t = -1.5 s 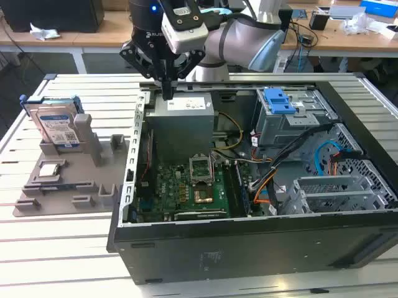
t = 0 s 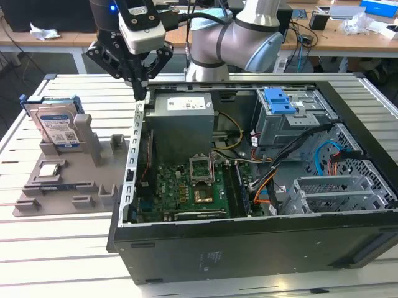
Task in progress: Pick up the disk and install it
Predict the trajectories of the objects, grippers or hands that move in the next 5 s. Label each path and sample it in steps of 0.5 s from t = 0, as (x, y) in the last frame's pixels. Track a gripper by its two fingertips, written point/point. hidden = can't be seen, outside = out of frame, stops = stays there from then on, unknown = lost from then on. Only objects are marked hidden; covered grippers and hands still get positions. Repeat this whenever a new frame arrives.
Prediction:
black two-finger gripper: (137, 101)/(142, 100) (126, 101)/(131, 100) (115, 101)/(119, 100) (103, 101)/(108, 100) (92, 101)/(97, 100) (84, 101)/(89, 100) (69, 100)/(73, 99) (52, 100)/(56, 99) (37, 99)/(41, 98) (27, 99)/(31, 97) (23, 100)/(27, 98)

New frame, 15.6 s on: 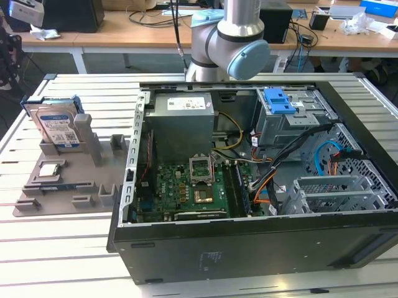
black two-finger gripper: (21, 101)/(23, 99) (21, 101)/(23, 99) (21, 101)/(23, 99) (21, 101)/(23, 99) (20, 101)/(23, 99) (20, 102)/(23, 98) (19, 103)/(24, 97) (18, 105)/(26, 95) (17, 107)/(27, 94) (16, 109)/(29, 92) (15, 110)/(30, 91)

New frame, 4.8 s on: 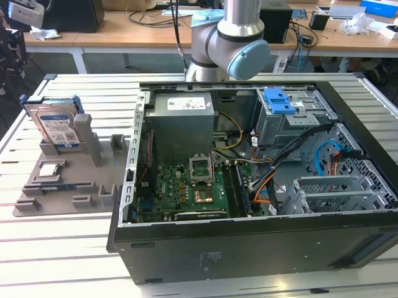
black two-finger gripper: (15, 110)/(30, 91) (16, 109)/(30, 91) (16, 108)/(30, 91) (18, 107)/(32, 90) (21, 103)/(34, 87) (25, 99)/(37, 84) (28, 100)/(39, 86) (30, 102)/(41, 88) (33, 103)/(42, 90) (36, 106)/(45, 94) (40, 112)/(48, 101)

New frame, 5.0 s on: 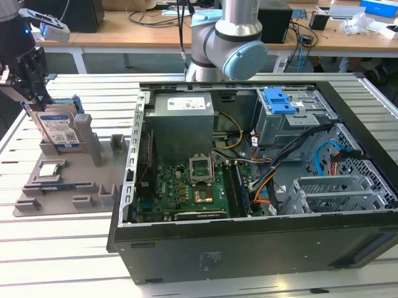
hard disk in blue caddy: (56, 122) (56, 122) (56, 122) (56, 122) (56, 122) (56, 122) (57, 122) (57, 122) (55, 117) (54, 114) (52, 112)
black two-finger gripper: (40, 112)/(48, 101) (44, 118)/(50, 107) (44, 120)/(51, 109) (45, 121)/(51, 111) (45, 122)/(50, 114) (46, 122)/(50, 114) (46, 122)/(50, 115) (46, 122)/(50, 115) (43, 117)/(47, 110) (41, 114)/(45, 107) (40, 111)/(44, 105)

